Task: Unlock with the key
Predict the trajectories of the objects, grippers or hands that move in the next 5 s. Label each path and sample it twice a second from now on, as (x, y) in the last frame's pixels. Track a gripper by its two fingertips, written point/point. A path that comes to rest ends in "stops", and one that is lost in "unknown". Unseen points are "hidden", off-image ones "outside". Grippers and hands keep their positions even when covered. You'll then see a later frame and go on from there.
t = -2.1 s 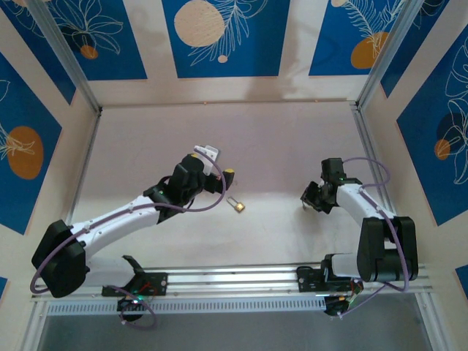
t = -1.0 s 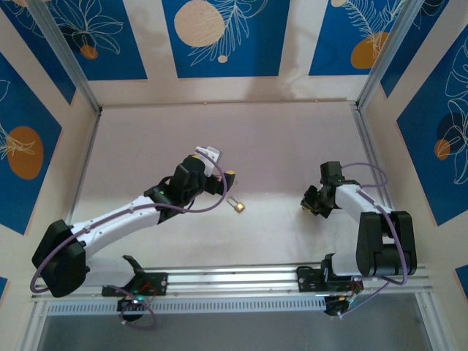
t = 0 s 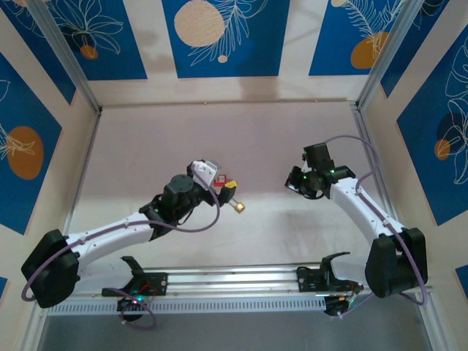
small silver key: (287, 186) (262, 175) (251, 175) (247, 176) (244, 178) (242, 179) stops
robot's left gripper: (210, 165)/(233, 181) (240, 188)/(250, 213) (241, 187)/(251, 211) (237, 181)/(247, 200) (239, 184)/(246, 197) (237, 181)/(244, 192) (237, 180)/(243, 191) (239, 184)/(240, 185) stops
robot's right gripper: (289, 184)/(289, 185) (263, 171)/(264, 171) (253, 170)/(254, 170) (250, 171)/(250, 172) (246, 172)/(247, 173) (244, 175)/(244, 175) (241, 176)/(242, 176) (240, 176)/(241, 176) (241, 177)/(242, 177) (246, 177)/(246, 177) (247, 178)/(247, 178)

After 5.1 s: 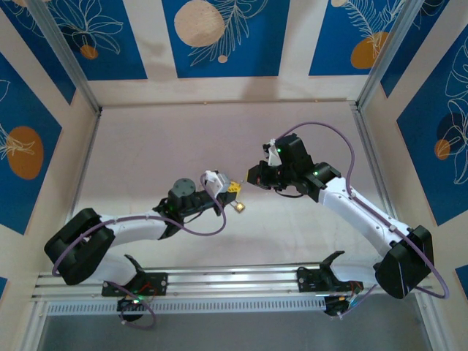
small silver key: (240, 182) (239, 185) (242, 181) (245, 176) (249, 173) stops
robot's left gripper: (239, 187)/(239, 187) (238, 187)/(238, 187) (230, 185)/(230, 185) (229, 182)/(229, 182) (245, 167)/(245, 167) (250, 170)/(250, 170) stops
robot's right gripper: (247, 178)/(247, 178) (253, 171)/(261, 174) (260, 170)/(267, 175) (259, 173)/(264, 179) (263, 169)/(267, 174) (258, 169)/(260, 173) (253, 174)/(254, 175) stops

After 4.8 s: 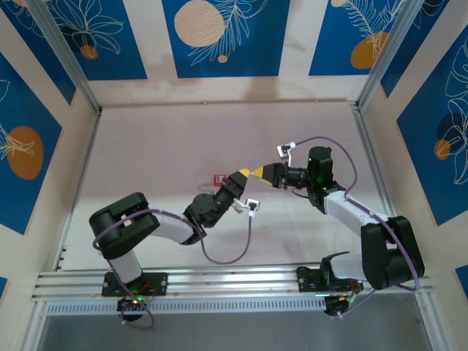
small silver key: (252, 173) (252, 173) (253, 172) (258, 169) (268, 172) (277, 176) (283, 180) (284, 181) stops
robot's left gripper: (248, 171)/(248, 171) (247, 172)/(247, 172) (247, 172)/(247, 172) (248, 170)/(246, 176) (234, 170)/(234, 187) (228, 185)/(228, 210) (236, 190)/(233, 213) (241, 196)/(238, 215) (239, 193)/(239, 210) (234, 201)/(235, 216) (240, 197)/(242, 211)
robot's right gripper: (255, 173)/(255, 174) (254, 172)/(254, 173) (255, 173)/(255, 173) (261, 169)/(261, 169) (272, 171)/(273, 171) (281, 177)/(281, 177) (287, 180)/(287, 180) stops

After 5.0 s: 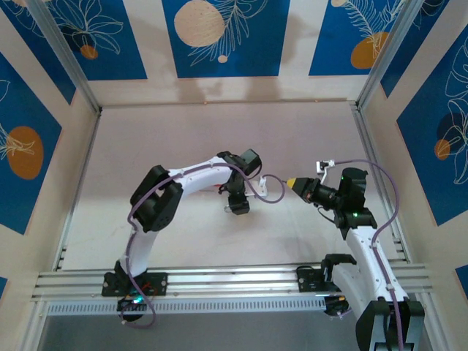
small silver key: (286, 182) (287, 182) (288, 182) (289, 182) (287, 183) (278, 186) (268, 188) (262, 188) (259, 188) stops
brass padlock: (235, 208) (235, 208) (234, 207) (234, 206) (233, 206) hidden (241, 191) stops
robot's left gripper: (240, 197)/(242, 211) (239, 200)/(241, 211) (239, 201)/(240, 207) (239, 201)/(240, 206) (240, 197)/(242, 202) (244, 188)/(245, 192) stops
robot's right gripper: (289, 182)/(289, 182) (289, 182)/(290, 182) (291, 182)/(291, 182) (292, 183)/(292, 183) (291, 183)/(291, 183) (280, 188)/(280, 188) (268, 187)/(268, 187) (259, 188)/(260, 188) stops

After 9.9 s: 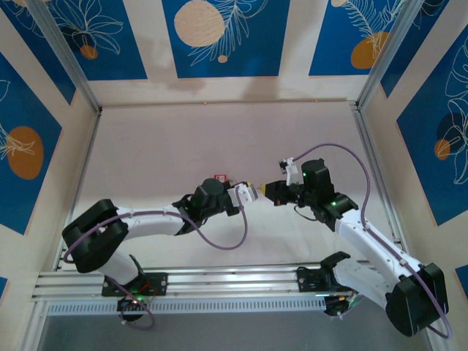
small silver key: (260, 188) (257, 189) (255, 190) (252, 191) (249, 193) (246, 194) (245, 193) (244, 192) (245, 193) stops
brass padlock: (246, 190) (246, 191) (246, 191) (245, 192) (242, 193) stops
robot's left gripper: (251, 188)/(252, 192) (252, 189)/(254, 193) (251, 190)/(253, 194) (249, 192)/(251, 196) (245, 192)/(247, 197) (242, 195)/(244, 199) (241, 194)/(243, 198) (241, 192)/(243, 196) (245, 192)/(247, 196) stops
robot's right gripper: (263, 188)/(263, 188) (261, 189)/(261, 189) (259, 189)/(260, 189) (256, 192)/(256, 191) (251, 192)/(251, 192) (247, 194)/(247, 194) (246, 192)/(247, 192) (246, 191)/(247, 191) (247, 188)/(250, 187) (254, 182)/(259, 181) (256, 183)/(262, 182)

